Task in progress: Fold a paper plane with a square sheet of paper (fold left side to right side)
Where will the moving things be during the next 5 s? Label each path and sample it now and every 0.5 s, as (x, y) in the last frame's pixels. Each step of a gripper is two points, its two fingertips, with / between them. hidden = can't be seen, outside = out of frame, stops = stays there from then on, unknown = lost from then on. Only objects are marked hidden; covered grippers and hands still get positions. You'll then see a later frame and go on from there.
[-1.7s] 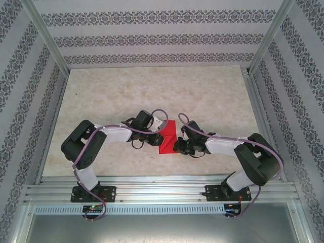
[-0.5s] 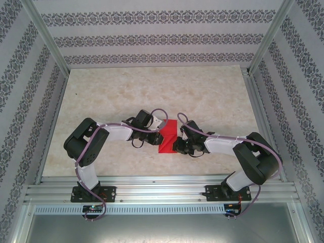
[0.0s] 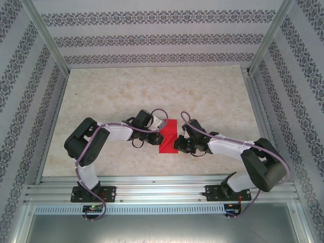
robot's left gripper: (161, 141)/(163, 141) (162, 140)/(163, 141) (162, 140)/(164, 141) (162, 140)/(164, 141) (163, 140)/(164, 140) (158, 142)/(161, 143) (161, 144)/(163, 145) (164, 147)/(166, 148) (164, 149)/(166, 150) stops
robot's right gripper: (174, 147)/(176, 148) (169, 137)/(170, 137) (167, 138)/(168, 139) (168, 139)/(169, 139) (168, 139)/(169, 140) (168, 140)/(169, 140) (168, 140)/(169, 140) (168, 140)/(169, 140) (169, 139)/(171, 139) (168, 143)/(168, 143) (172, 142)/(172, 143)

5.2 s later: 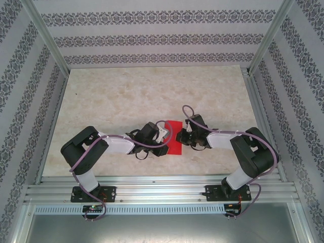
robot's left gripper: (165, 151)/(167, 152) (166, 150)/(168, 152) (165, 153)/(167, 154) (158, 159)/(160, 160) (167, 148)/(170, 149) (166, 152)/(168, 154) stops
robot's right gripper: (177, 139)/(177, 139) (177, 136)/(178, 136) (174, 143)/(175, 144) (175, 143)/(175, 143) (175, 143)/(175, 143) (175, 143)/(176, 143) (168, 146)/(169, 146) (169, 146)/(170, 146) (181, 137)/(182, 137) (175, 138)/(176, 138) (174, 142)/(175, 142)

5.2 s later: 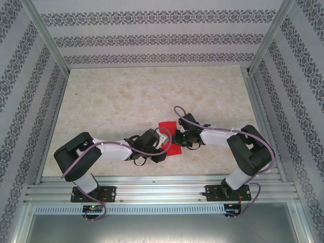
red paper sheet: (170, 139) (170, 138) (170, 138) (170, 138) (170, 138) (171, 135) (172, 132) (172, 114) (167, 102) (164, 103) (160, 109)
robot's left gripper: (163, 155)/(165, 157) (155, 161)/(158, 163) (156, 143)/(163, 144) (161, 143)/(166, 143) (164, 142)/(165, 141) (162, 142)/(163, 142) (159, 141)/(164, 141) (151, 116)/(157, 115) (156, 113)/(158, 114) (162, 116)/(162, 117) (160, 120)/(160, 120)
robot's right gripper: (173, 142)/(174, 142) (173, 141)/(174, 141) (181, 134)/(187, 136) (179, 137)/(184, 139) (176, 137)/(181, 140) (172, 136)/(176, 139) (171, 136)/(171, 136) (176, 113)/(176, 113) (168, 105)/(168, 105) (166, 104)/(166, 104) (187, 107)/(192, 108)

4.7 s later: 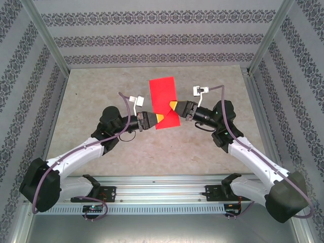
red paper sheet: (165, 103) (156, 113) (150, 122) (150, 129) stops
robot's left gripper: (163, 117)/(163, 117) (152, 127)/(152, 127) (145, 132)/(145, 132) (146, 135)/(148, 138) (158, 132)/(168, 138) (137, 124)/(147, 122) (133, 125)/(143, 121) (136, 130)/(145, 126) (139, 130)/(147, 126) (144, 129)/(149, 126) (149, 128)/(150, 128)
robot's right gripper: (170, 104)/(170, 104) (200, 118)/(207, 121) (213, 131)/(222, 134) (213, 134)/(223, 138) (205, 133)/(215, 137) (174, 128)/(180, 131) (156, 117)/(162, 120) (158, 120)/(164, 123) stops

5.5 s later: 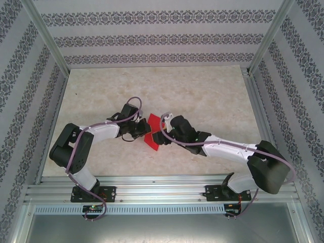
robot's left gripper: (151, 132)/(151, 131) (151, 131)/(151, 130) (151, 131)/(151, 130) (142, 129)/(149, 126) (151, 119)/(155, 118) (154, 127)/(157, 126) (156, 127)/(159, 126) stops
robot's right gripper: (153, 134)/(162, 130) (145, 150)/(153, 141) (147, 142)/(148, 141) (151, 142)/(151, 142) (152, 142)/(152, 142) (157, 140)/(157, 140) (159, 137)/(159, 137) (162, 136)/(162, 136) (162, 136)/(162, 136) stops

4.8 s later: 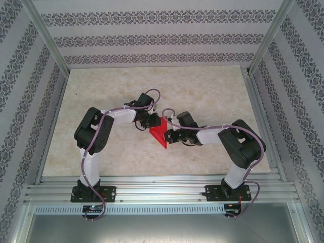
robot's left gripper: (157, 126)/(160, 125) (158, 126)/(160, 125) (158, 126)/(160, 125) (158, 126)/(160, 125) (150, 122)/(155, 122) (156, 131)/(159, 130) (156, 135)/(159, 134) stops
robot's right gripper: (164, 137)/(164, 137) (163, 135)/(163, 135) (165, 135)/(165, 135) (165, 136)/(165, 136) (165, 136)/(165, 136) (165, 137)/(165, 137) (165, 137)/(165, 137) (165, 136)/(165, 136) (165, 136)/(167, 136) (162, 144)/(164, 144) (162, 145)/(165, 145)

